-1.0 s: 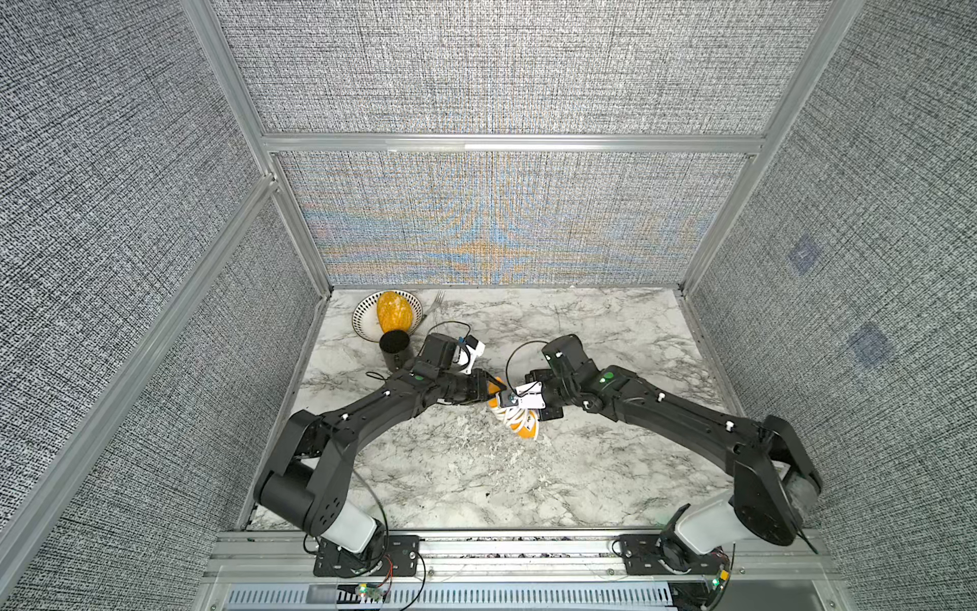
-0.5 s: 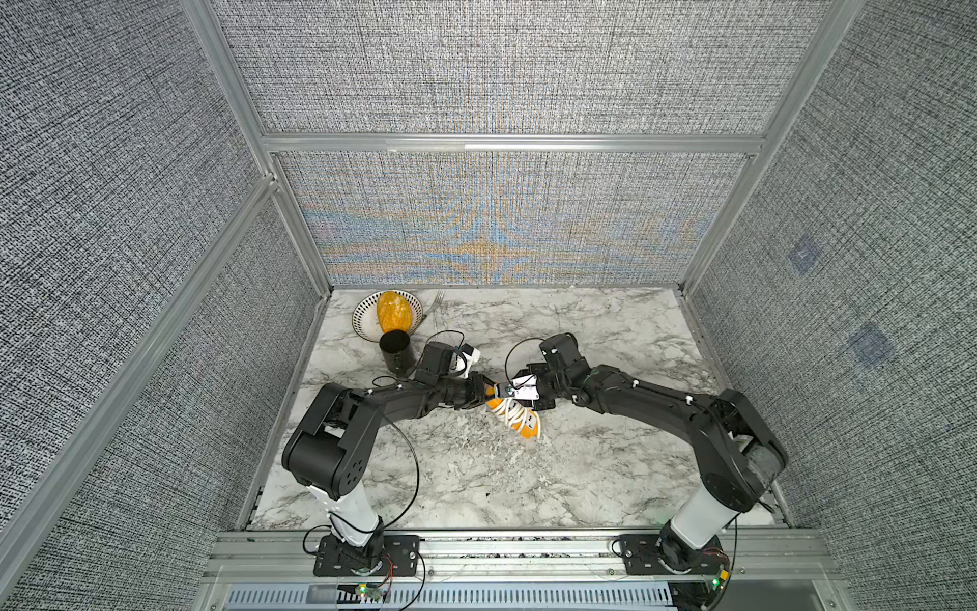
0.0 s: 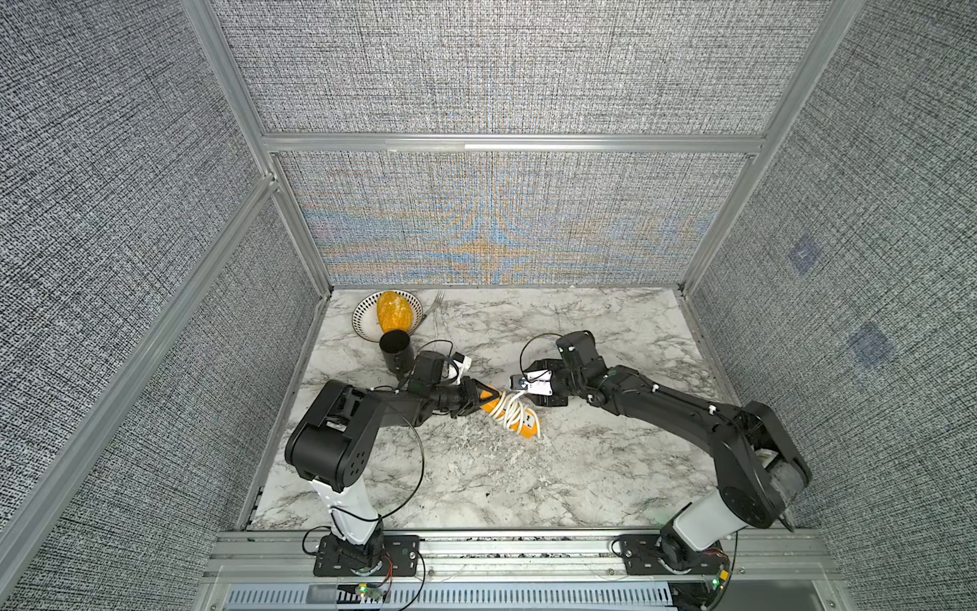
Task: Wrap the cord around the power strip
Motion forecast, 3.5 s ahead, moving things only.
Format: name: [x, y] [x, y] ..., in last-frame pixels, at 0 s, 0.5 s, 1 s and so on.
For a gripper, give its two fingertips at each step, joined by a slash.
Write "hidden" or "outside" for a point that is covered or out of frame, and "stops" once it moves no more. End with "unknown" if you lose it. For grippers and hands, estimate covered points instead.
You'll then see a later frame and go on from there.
robot's left gripper: [491, 406]/[497, 401] [482, 417]/[487, 409] [465, 417]/[475, 401] [443, 419]/[458, 400] [397, 402]/[422, 385] [351, 386]/[386, 381] [367, 376]/[399, 374] [364, 367]/[396, 365]
robot's right gripper: [525, 394]/[525, 372] [511, 391]/[512, 375] [509, 402]/[510, 383] [513, 421]/[516, 383] [536, 425]/[547, 386] [621, 392]/[658, 392] [617, 377]/[654, 373] [625, 366]/[663, 368]

